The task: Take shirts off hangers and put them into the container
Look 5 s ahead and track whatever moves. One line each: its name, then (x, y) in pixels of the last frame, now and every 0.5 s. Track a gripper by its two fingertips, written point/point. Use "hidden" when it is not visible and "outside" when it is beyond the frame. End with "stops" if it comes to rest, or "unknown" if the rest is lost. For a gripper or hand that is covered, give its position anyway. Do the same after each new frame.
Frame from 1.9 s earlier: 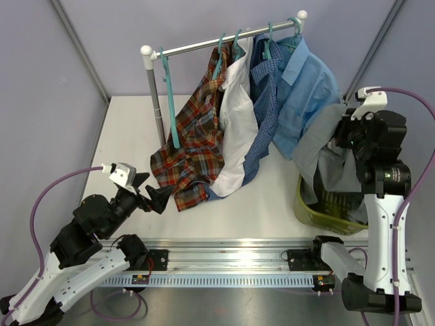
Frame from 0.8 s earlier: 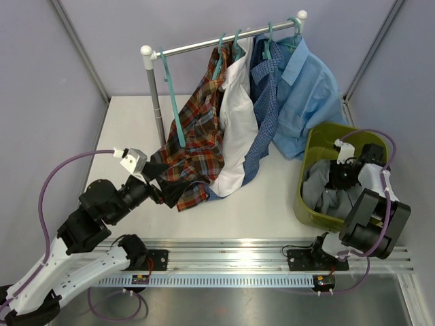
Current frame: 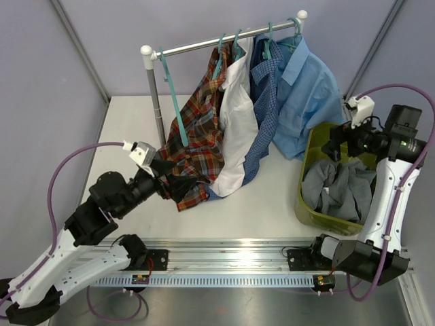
red plaid shirt: (194, 141) (194, 141) (194, 141) (194, 141) (193, 141) (192, 141) (191, 140) (190, 139) (190, 141) (192, 146) (197, 149)
teal hanger: (216, 75) (216, 75) (216, 75) (217, 75) (215, 75) (213, 75) (209, 76) (205, 78) (198, 89) (194, 115) (207, 134)
robot's left gripper: (177, 163)/(197, 176) (200, 95)/(226, 105) (203, 78)/(226, 84) (200, 80)/(220, 86) (211, 89)/(216, 91) (209, 86)/(213, 88) (203, 83)/(207, 84) (202, 84)/(206, 85) (197, 93)/(201, 94) (183, 129)/(186, 131) (196, 165)/(198, 168)
robot's right gripper: (323, 149)/(344, 138) (290, 161)/(299, 153) (288, 167)/(298, 157) (288, 167)/(298, 157) (288, 168)/(298, 158) (288, 168)/(298, 158) (289, 168)/(299, 158) (289, 169)/(299, 159) (290, 169)/(300, 159) (289, 172)/(298, 161) (265, 159)/(276, 141)

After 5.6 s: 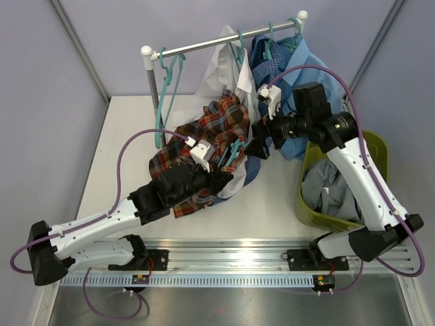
red plaid shirt: (203, 153) (203, 157) (203, 161) (200, 162) (200, 164) (200, 164) (200, 165) (202, 164) (204, 161) (207, 159) (209, 160)
teal hanger: (168, 97) (172, 97) (175, 98) (179, 96) (177, 91) (177, 90) (176, 89) (178, 90) (178, 93) (179, 95) (177, 97)
teal hanger: (224, 158) (224, 168) (224, 178) (220, 176) (218, 175) (218, 173) (217, 170) (217, 167) (218, 168) (218, 171) (220, 176)
robot's left gripper: (230, 173)/(232, 175) (224, 184)/(226, 187) (222, 195)/(223, 199) (216, 193)/(218, 197) (214, 193)/(216, 196) (207, 190)/(209, 192) (211, 190)/(213, 192) (213, 188)/(215, 191) (216, 192)/(217, 195) (212, 193)/(213, 196) (212, 199)/(213, 203)
robot's right gripper: (246, 151)/(259, 135) (256, 152)/(266, 126) (228, 166)/(236, 143) (237, 158)/(241, 151) (236, 154)/(236, 154) (235, 157)/(235, 157) (234, 164)/(234, 162) (237, 178)/(235, 151) (240, 183)/(229, 152) (255, 176)/(246, 143) (254, 169)/(246, 141)

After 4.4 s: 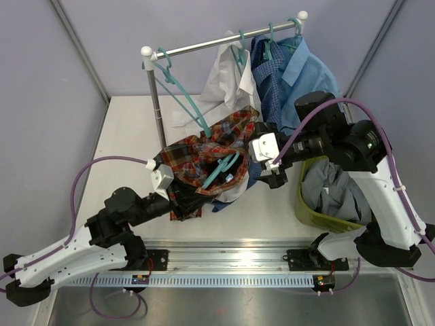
red plaid shirt: (207, 159) (209, 160) (211, 161) (213, 164) (213, 168) (217, 177) (222, 182) (225, 184) (229, 185) (233, 184) (239, 183)
teal hanger: (179, 94) (177, 96) (175, 98) (173, 99) (171, 99) (170, 98) stops
teal hanger: (218, 170) (220, 175) (221, 179) (224, 180) (226, 182) (232, 182) (237, 180) (239, 174) (242, 169) (243, 165) (243, 163)
white shirt: (225, 107) (225, 107) (225, 107) (225, 107) (225, 109) (226, 111) (227, 112) stops
robot's left gripper: (212, 192)/(213, 195) (212, 198)/(213, 202) (211, 201)/(212, 204) (215, 197)/(216, 201) (218, 196)/(219, 199) (213, 190)/(215, 196) (175, 160)/(197, 167) (187, 172)/(212, 173) (195, 176)/(210, 173) (201, 185)/(211, 184) (198, 178)/(213, 188)
robot's right gripper: (254, 177)/(245, 143) (254, 170)/(246, 141) (250, 166)/(245, 152) (241, 172)/(237, 162) (242, 177)/(239, 171) (242, 176)/(241, 174) (255, 175)/(255, 173) (256, 168)/(255, 166) (256, 168)/(256, 166) (258, 165)/(258, 163) (264, 161)/(264, 159)

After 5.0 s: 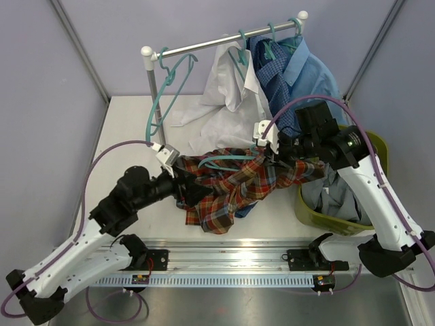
red plaid shirt: (239, 183) (235, 183) (233, 185) (232, 185) (232, 185) (232, 187) (232, 185) (230, 183) (230, 183) (229, 176) (229, 179)
teal hanger: (243, 162) (233, 166) (225, 174) (223, 175) (220, 178) (215, 183) (216, 177) (222, 170) (221, 169) (208, 164) (188, 159)
robot's left gripper: (197, 176)/(212, 188) (203, 171)/(214, 195) (203, 175)/(210, 192) (207, 184)/(208, 187) (206, 189)/(207, 191) (206, 197)/(207, 198) (211, 192)/(212, 192) (221, 178)/(222, 178) (222, 177)/(223, 177) (206, 182)/(208, 182) (166, 181)/(168, 182)
robot's right gripper: (263, 162)/(264, 160) (248, 160)/(248, 158) (236, 167)/(236, 166) (234, 167)/(234, 166) (233, 172)/(231, 167) (240, 181)/(236, 159) (239, 162)/(246, 140) (232, 165)/(245, 151) (229, 158)/(233, 154) (245, 139)/(245, 139) (260, 147)/(260, 147)

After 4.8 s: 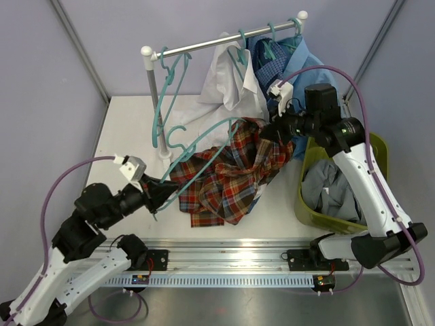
red plaid shirt: (230, 173) (226, 188) (225, 190) (225, 190) (225, 190) (225, 190) (225, 190) (226, 190) (226, 190) (218, 193) (209, 195)
teal hanger: (194, 160) (179, 155) (182, 140) (180, 114) (178, 88) (176, 86) (175, 92) (175, 94) (175, 96) (177, 97) (180, 97)
robot's left gripper: (176, 183)/(178, 184) (166, 181)/(167, 182) (174, 162)/(176, 163) (181, 127)/(183, 127) (174, 100)/(177, 100) (173, 105)/(175, 105) (153, 103)/(176, 104) (137, 135)/(164, 145) (142, 170)/(167, 180) (142, 174)/(166, 184) (141, 173)/(165, 183)
robot's right gripper: (261, 134)/(261, 134) (252, 182)/(252, 182) (255, 198)/(258, 177) (268, 199)/(272, 178) (269, 198)/(273, 177) (269, 199)/(273, 178) (269, 199)/(273, 178) (273, 208)/(270, 183) (257, 192)/(246, 170) (236, 196)/(226, 178) (223, 204)/(217, 190)

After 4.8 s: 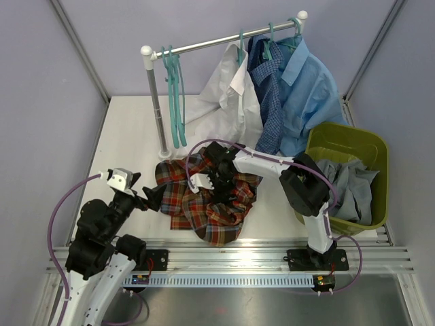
red plaid shirt: (209, 196) (207, 195) (211, 193) (218, 189) (226, 185) (247, 151) (305, 115) (335, 116) (325, 147) (317, 167) (317, 174)
teal hanger: (172, 100) (177, 97) (191, 93) (210, 88) (229, 83) (232, 82) (236, 81) (231, 83) stops
teal hanger: (179, 97) (184, 95) (197, 92) (216, 87) (234, 83) (239, 81) (243, 80) (239, 81) stops
robot's right gripper: (225, 204)/(218, 187) (215, 197)/(215, 197) (227, 152)/(227, 152) (238, 162)/(238, 162) (237, 163)/(237, 163) (259, 115)/(259, 115) (341, 62)/(341, 62) (393, 60)/(393, 60) (372, 110)/(372, 110) (345, 166)/(345, 166) (326, 179)/(343, 173)

